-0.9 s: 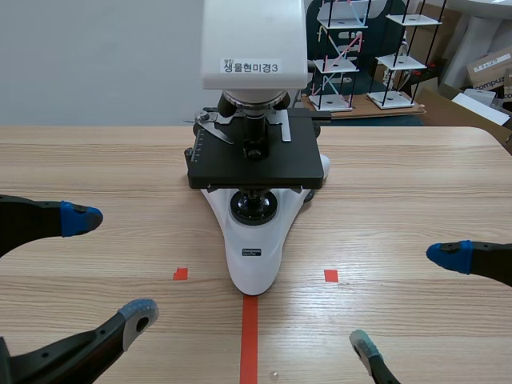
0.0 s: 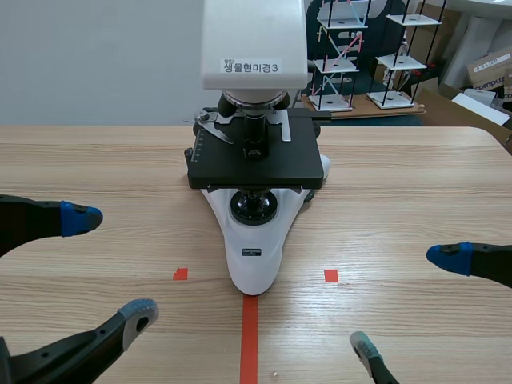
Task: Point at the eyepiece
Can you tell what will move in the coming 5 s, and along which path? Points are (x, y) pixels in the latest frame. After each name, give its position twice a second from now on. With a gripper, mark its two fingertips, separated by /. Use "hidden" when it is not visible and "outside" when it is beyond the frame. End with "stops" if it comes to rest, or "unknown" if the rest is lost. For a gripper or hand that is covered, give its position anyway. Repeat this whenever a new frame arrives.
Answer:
robot's right gripper: (373, 342)/(443, 258) (373, 336)/(444, 254) (443, 233)/(461, 217) (509, 90)/(509, 89) outside outside outside outside outside outside outside

